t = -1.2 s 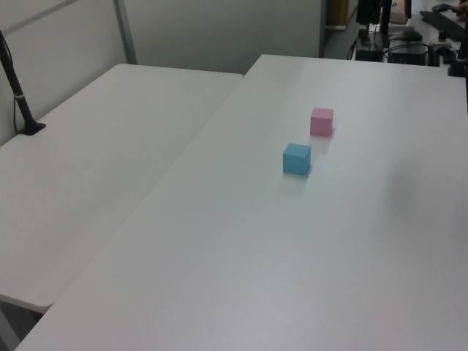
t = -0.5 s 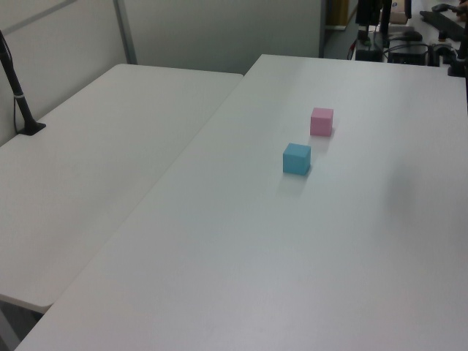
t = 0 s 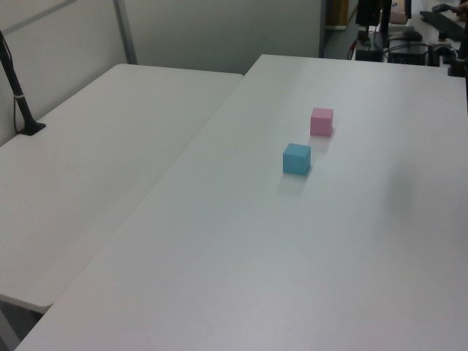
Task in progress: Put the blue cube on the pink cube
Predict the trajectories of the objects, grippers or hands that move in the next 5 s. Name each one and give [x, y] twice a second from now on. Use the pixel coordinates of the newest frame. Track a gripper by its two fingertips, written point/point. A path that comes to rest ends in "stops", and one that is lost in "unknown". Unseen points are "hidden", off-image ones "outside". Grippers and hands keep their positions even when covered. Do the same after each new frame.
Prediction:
blue cube: [297, 159] [297, 159] [297, 159] [297, 159] [297, 159] [297, 159] [297, 159] [297, 159] [295, 156] [297, 136] [312, 105]
gripper: [373, 27]/[362, 40] [373, 27]/[362, 41] [373, 27]/[362, 41] [372, 30]/[363, 44] [353, 61]/[354, 74] [319, 110]/[312, 125] [310, 129]/[298, 145] [307, 145]/[294, 164] [308, 154]/[297, 171] [302, 132]/[296, 144] [320, 98]/[316, 110]

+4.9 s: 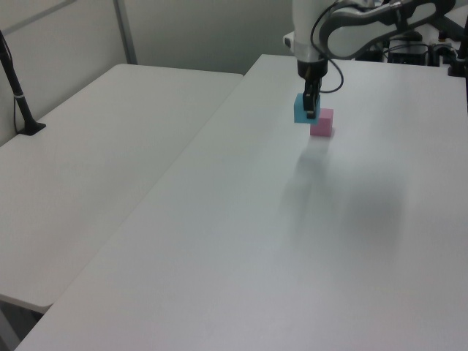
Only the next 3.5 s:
blue cube: [307, 109] [324, 92] [330, 98] [325, 102] stops
gripper: [315, 106]/[312, 118] [333, 89]/[329, 100] [338, 96]/[334, 106] [332, 102]/[326, 112] [334, 96]/[325, 112] [350, 65]/[340, 79] [390, 26]/[380, 37] [374, 22]/[363, 32]

